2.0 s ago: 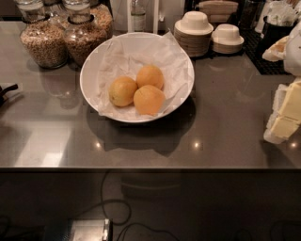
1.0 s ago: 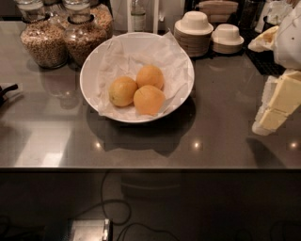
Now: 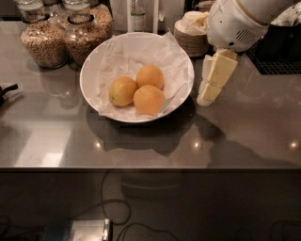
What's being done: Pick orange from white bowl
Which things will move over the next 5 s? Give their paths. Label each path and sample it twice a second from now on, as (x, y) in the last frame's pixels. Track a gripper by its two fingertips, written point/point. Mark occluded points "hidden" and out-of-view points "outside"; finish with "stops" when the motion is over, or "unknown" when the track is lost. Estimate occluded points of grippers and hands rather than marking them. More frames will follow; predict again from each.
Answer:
robot gripper: (202, 103)/(186, 29) (194, 102)/(184, 27) (174, 102)/(182, 20) (153, 72)/(165, 19) (139, 55)/(156, 15) (127, 54)/(151, 17) (113, 71)/(147, 36) (111, 76)/(145, 40) (119, 87)/(151, 49) (126, 96)/(157, 57) (129, 96)/(154, 63)

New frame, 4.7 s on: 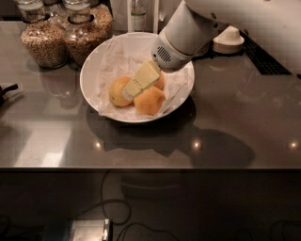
large orange: (149, 100) (149, 100) (149, 100) (149, 100) (149, 100) (149, 100) (149, 101) (150, 98) (156, 88) (156, 67) (172, 52)
small orange: (150, 78) (150, 78) (150, 78) (150, 78) (150, 78) (150, 78) hidden hidden (147, 72) (150, 78) (154, 84)
robot gripper: (126, 96)/(157, 57) (131, 95)/(153, 66) (131, 97)/(150, 71) (128, 101)/(149, 74) (125, 104)/(148, 77) (124, 109)/(144, 84) (126, 111)/(144, 89) (132, 108)/(147, 88) (138, 92)/(151, 79) (139, 67)/(149, 64) (154, 58)/(163, 46)

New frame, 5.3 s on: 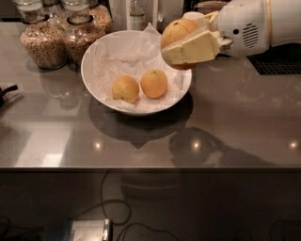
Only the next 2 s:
large orange: (184, 44) (184, 61) (200, 68) (194, 75) (172, 95)
robot gripper: (164, 56)/(174, 35) (164, 85)/(176, 39) (179, 96)/(190, 40) (173, 105)/(182, 46) (154, 129)/(156, 64)

